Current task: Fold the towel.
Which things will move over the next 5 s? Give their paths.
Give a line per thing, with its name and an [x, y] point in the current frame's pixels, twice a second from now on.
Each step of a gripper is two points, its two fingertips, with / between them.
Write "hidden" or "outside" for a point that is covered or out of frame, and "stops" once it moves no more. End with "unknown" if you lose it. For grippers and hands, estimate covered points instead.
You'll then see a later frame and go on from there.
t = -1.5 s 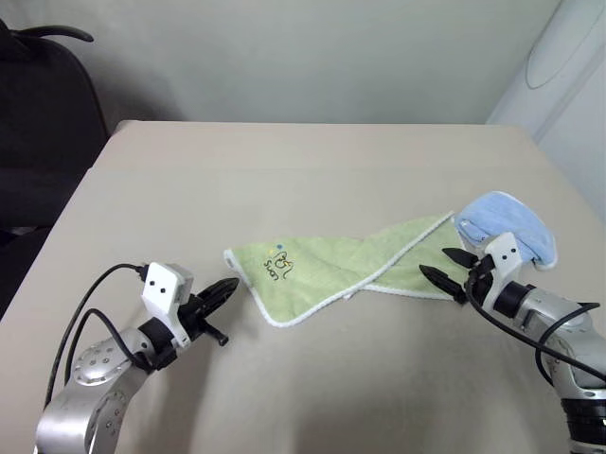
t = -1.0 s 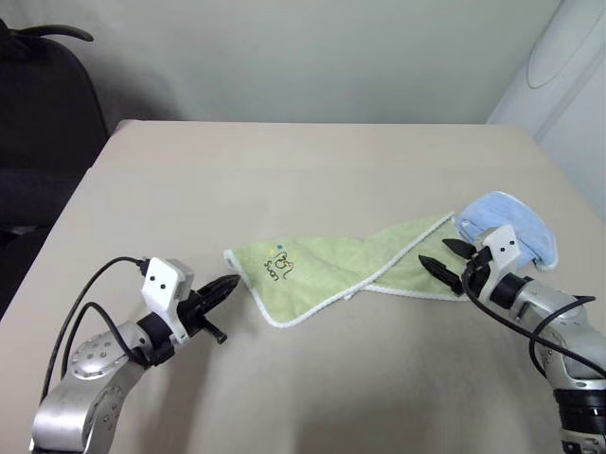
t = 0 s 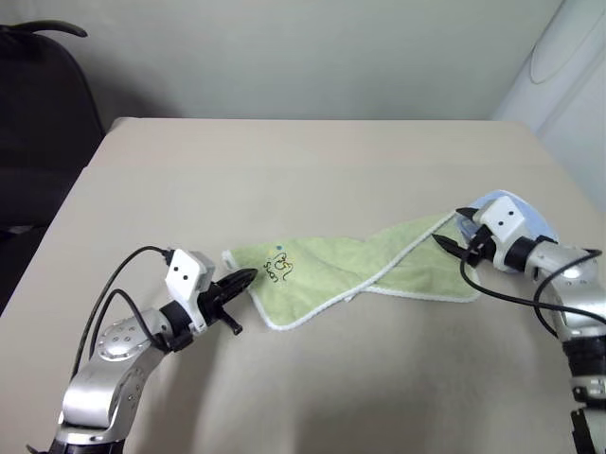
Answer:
green towel with white trim: [348, 269] [348, 269] [348, 269] [348, 269] [348, 269] [351, 267] [354, 265] [348, 207] [335, 139] [317, 257] [333, 150]
left gripper: [256, 270]/[258, 272] [259, 275]/[261, 280] [262, 280]/[265, 287] [268, 295]/[272, 314] [293, 304]/[283, 350] [290, 302]/[286, 329] [287, 301]/[290, 307] [252, 180]/[255, 184] [209, 54]/[213, 58] [198, 226]/[201, 230] [196, 81]/[199, 85]
right gripper: [455, 210]/[432, 235] [453, 212]/[438, 231] [450, 213]/[443, 228] [446, 217]/[446, 224] [437, 219]/[437, 223] [437, 219]/[437, 223] [438, 219]/[438, 222] [464, 170]/[463, 174] [494, 110]/[493, 113] [499, 240]/[498, 246] [489, 100]/[489, 104]

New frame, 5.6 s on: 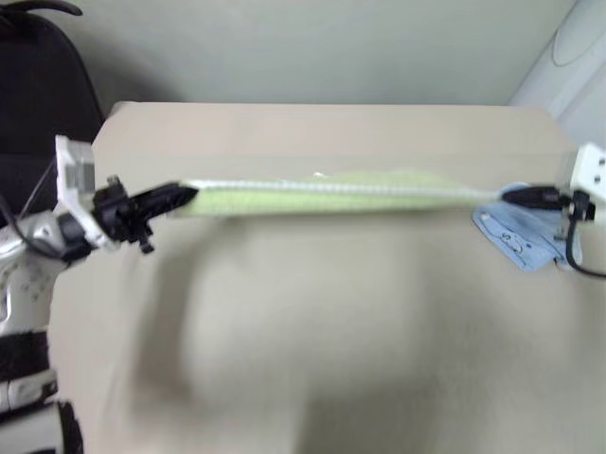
green towel with white trim: [331, 195] [350, 259] [321, 252] [319, 253] [317, 252] [317, 252] [317, 252] [317, 252] [327, 249] [330, 249] [324, 251]
left gripper: [196, 188]/[198, 192] [223, 280]/[226, 284] [206, 241]/[208, 244] [210, 245]/[216, 250] [202, 252]/[229, 265] [211, 243]/[241, 268] [254, 246]/[280, 277] stops
right gripper: [501, 195]/[501, 198] [495, 257]/[494, 262] [441, 202]/[440, 205] [426, 201]/[423, 208] [441, 200]/[427, 218] [428, 215]/[431, 220] [421, 230]/[435, 248] [414, 213]/[427, 240] [433, 221]/[440, 233] [425, 228]/[425, 239] [391, 237]/[386, 253]

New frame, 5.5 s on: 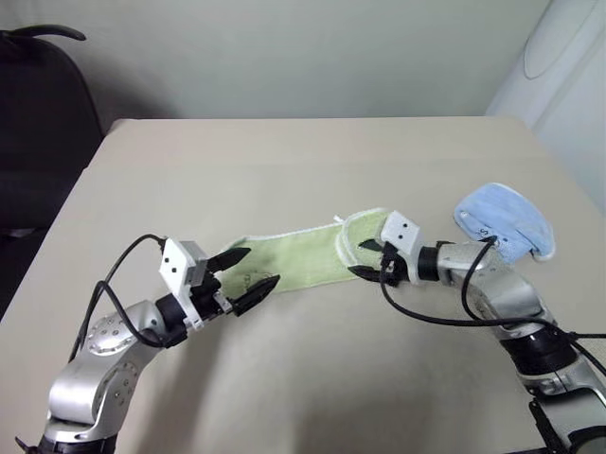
green towel with white trim: [318, 253] [318, 253] [318, 253] [318, 253] [318, 253] [302, 246] [303, 243] [321, 245] [340, 247] [345, 249] [348, 252]
left gripper: [251, 249]/[280, 276] [238, 266]/[261, 281] [237, 291]/[240, 294] [245, 268]/[242, 280] [243, 258]/[240, 273] [216, 229]/[216, 236] [232, 197]/[239, 202] [282, 179]/[299, 182] [331, 162]/[358, 161] [307, 179]/[329, 184] [308, 213]/[316, 217]
right gripper: [358, 245]/[347, 268] [380, 217]/[372, 229] [361, 219]/[361, 223] [347, 181]/[347, 184] [351, 176]/[351, 179] [358, 175]/[358, 179] [369, 172]/[369, 175] [384, 165]/[383, 168] [399, 158]/[398, 161] [391, 191]/[391, 194] [380, 230]/[380, 233]

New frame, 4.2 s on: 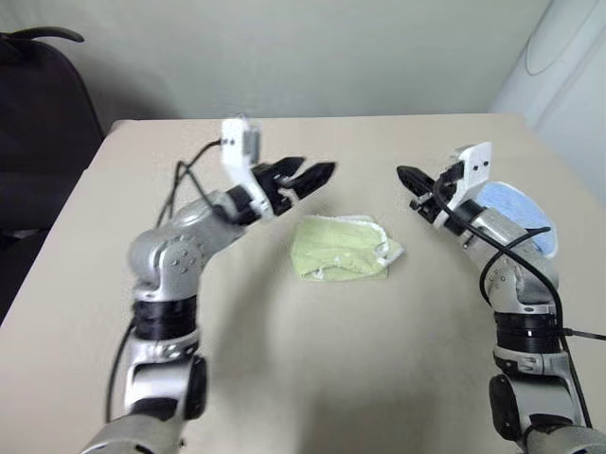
green towel with white trim: [344, 248] [347, 251] [349, 253] [356, 253] [370, 256] [381, 259] [291, 209] [170, 211] [116, 233] [125, 225] [125, 225]
left gripper: [306, 158]/[336, 164] [307, 192]/[324, 197] [309, 227]/[312, 231] [310, 230]/[315, 233] [352, 242]/[343, 250] [365, 255]/[360, 260] [275, 207]/[272, 213] [162, 220]/[162, 227] [112, 244]/[109, 255] [83, 227]/[34, 246] [236, 237]/[271, 253]
right gripper: [398, 167]/[398, 171] [386, 207]/[386, 210] [375, 246]/[375, 249] [396, 221]/[396, 225] [397, 211]/[397, 215] [393, 204]/[393, 208] [391, 194]/[391, 198] [382, 187]/[382, 191] [373, 190]/[373, 194] [383, 204]/[383, 208] [397, 233]/[397, 236]

